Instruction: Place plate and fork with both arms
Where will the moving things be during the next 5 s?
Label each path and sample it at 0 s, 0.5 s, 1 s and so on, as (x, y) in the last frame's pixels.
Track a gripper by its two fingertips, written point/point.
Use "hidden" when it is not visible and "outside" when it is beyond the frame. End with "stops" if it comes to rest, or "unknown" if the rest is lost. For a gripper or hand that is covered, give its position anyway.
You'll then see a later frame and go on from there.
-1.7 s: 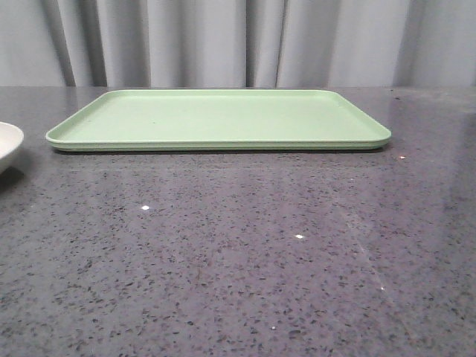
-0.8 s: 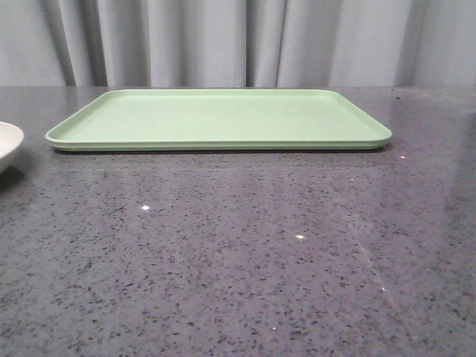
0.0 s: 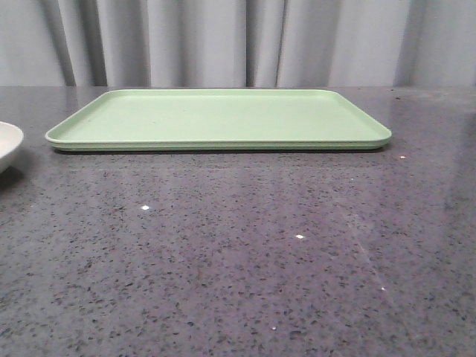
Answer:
pale pink plate: (9, 146) (9, 146) (9, 146) (9, 146) (9, 146) (9, 146) (9, 146) (7, 145) (7, 123) (56, 48) (187, 48)
yellow fork: hidden hidden hidden hidden hidden hidden hidden hidden hidden (56, 48) (214, 52)
light blue spoon: hidden hidden hidden hidden hidden hidden hidden hidden hidden (34, 26) (184, 47)
robot's left gripper: outside outside outside outside outside outside outside outside outside outside (104, 38)/(106, 37)

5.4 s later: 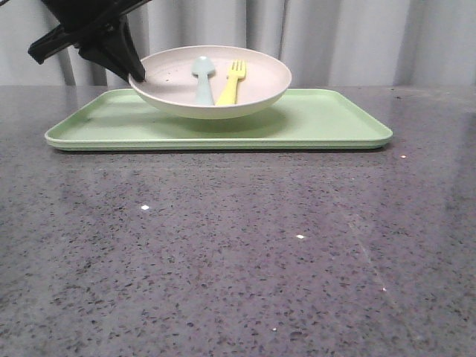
pale pink plate: (210, 82) (210, 103) (212, 109) stops
yellow fork: (231, 85) (231, 104) (234, 107) stops
light blue spoon: (204, 81) (205, 101) (205, 106) stops
robot's left gripper: (136, 75)/(138, 74) (139, 98)/(141, 97) (137, 99)/(145, 95) (120, 87)/(143, 76) outside outside outside stops
robot's right gripper: outside outside outside outside outside outside outside (251, 21)/(280, 22) (230, 85)/(256, 85) (228, 100)/(254, 100) (227, 104)/(253, 104)

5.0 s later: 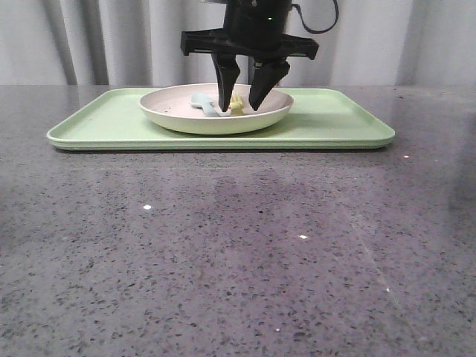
yellow fork: (236, 107) (236, 107) (236, 106) (235, 93) (265, 65) (343, 37) (353, 62) (347, 100) (332, 119) stops
robot's right gripper: (227, 104)/(253, 104) (226, 105)/(252, 105) (230, 114)/(250, 114) (236, 109)/(242, 109) (250, 45)/(256, 46) (346, 16)/(353, 17) (359, 82)/(366, 83) (344, 112)/(350, 113) (335, 94)/(363, 97) (348, 34)/(375, 38) outside

